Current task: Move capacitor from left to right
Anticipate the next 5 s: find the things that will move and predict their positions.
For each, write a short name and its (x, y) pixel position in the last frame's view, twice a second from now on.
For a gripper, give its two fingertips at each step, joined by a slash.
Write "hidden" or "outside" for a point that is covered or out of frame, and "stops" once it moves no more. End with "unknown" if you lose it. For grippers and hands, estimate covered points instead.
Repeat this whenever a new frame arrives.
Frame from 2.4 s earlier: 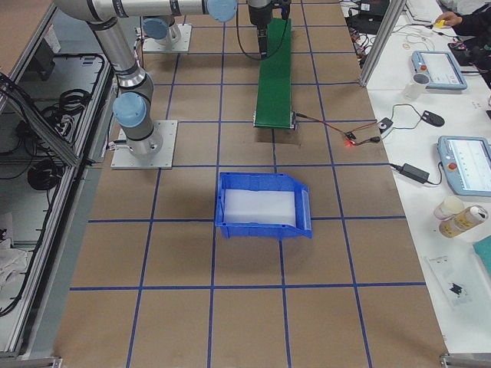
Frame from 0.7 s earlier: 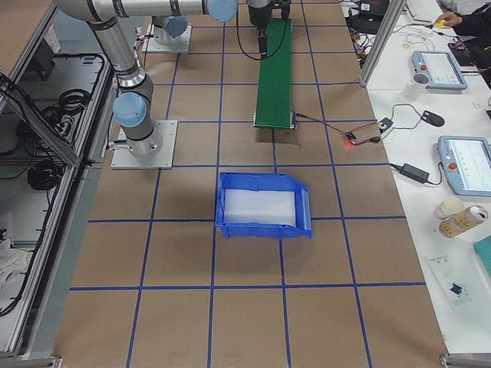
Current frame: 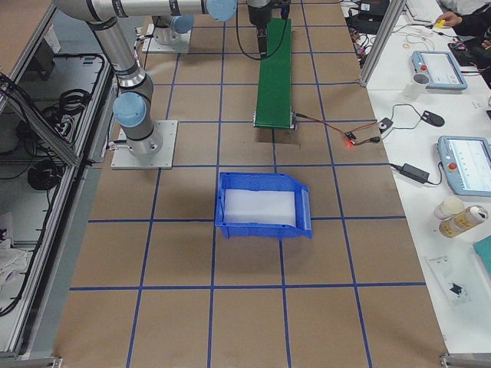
robot's left gripper: outside outside/(254, 3) outside/(253, 5) (248, 2)/(252, 9) (249, 3)/(251, 7) (247, 3)/(248, 6) outside outside (263, 9)/(263, 12) (271, 11)/(270, 14) (278, 14)/(277, 17)

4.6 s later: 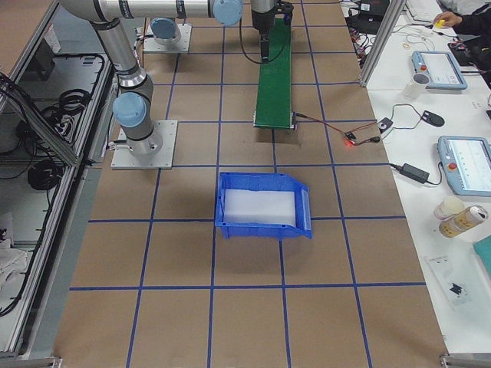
small dark cylindrical capacitor: hidden hidden hidden hidden hidden (277, 20) (276, 23) (276, 27) (275, 32) (275, 39) (275, 44)
robot's left gripper: (271, 11)/(271, 15) (279, 14)/(278, 17) (280, 15)/(280, 18) (279, 17)/(279, 21) (278, 19)/(278, 22) (277, 22)/(277, 25) (276, 23)/(276, 26) (276, 20)/(276, 25) (270, 14)/(272, 22) outside/(268, 8) outside
robot's right gripper: (266, 48)/(266, 63) (265, 55)/(266, 69) (269, 63)/(270, 78) (275, 75)/(276, 91) (279, 86)/(282, 104) (282, 94)/(285, 112) (285, 98)/(285, 116) (285, 98)/(285, 116) (284, 99)/(284, 117) (280, 101)/(279, 119) (275, 101)/(275, 119)

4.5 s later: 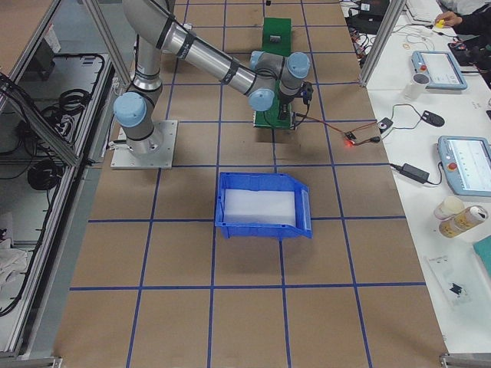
small dark cylindrical capacitor: (275, 38) (275, 43) (275, 48) hidden hidden hidden hidden hidden hidden hidden hidden
robot's left gripper: (265, 0)/(267, 10) outside outside stops

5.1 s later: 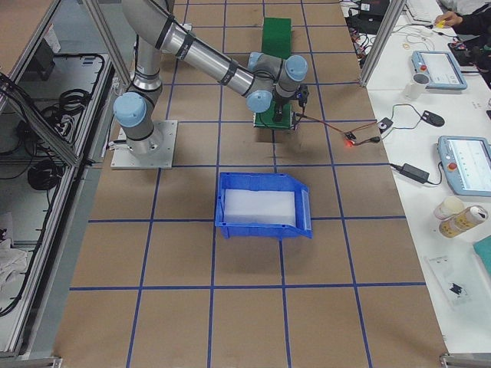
small dark cylindrical capacitor: hidden hidden hidden hidden hidden (273, 116) (273, 115) (275, 116) (280, 120) (279, 138) (275, 170)
robot's right gripper: (275, 102)/(274, 120) (275, 102)/(274, 120) (275, 102)/(274, 120) (275, 102)/(274, 120) (275, 102)/(274, 120) (275, 103)/(274, 120) (274, 106)/(274, 118) (274, 113)/(274, 120) (281, 109)/(281, 116) (286, 127)/(290, 133) (274, 168)/(279, 174)

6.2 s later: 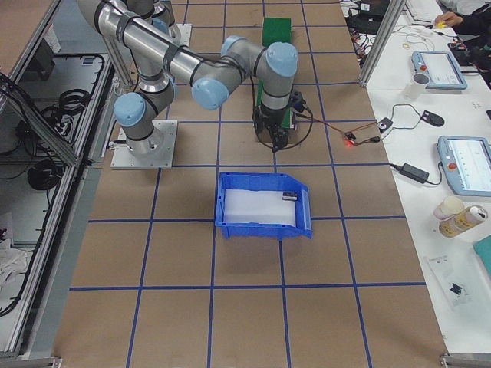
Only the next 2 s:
robot's right gripper: (260, 147)/(275, 164) (258, 87)/(270, 104) (249, 45)/(256, 59) (244, 32)/(248, 45) (254, 34)/(258, 47)

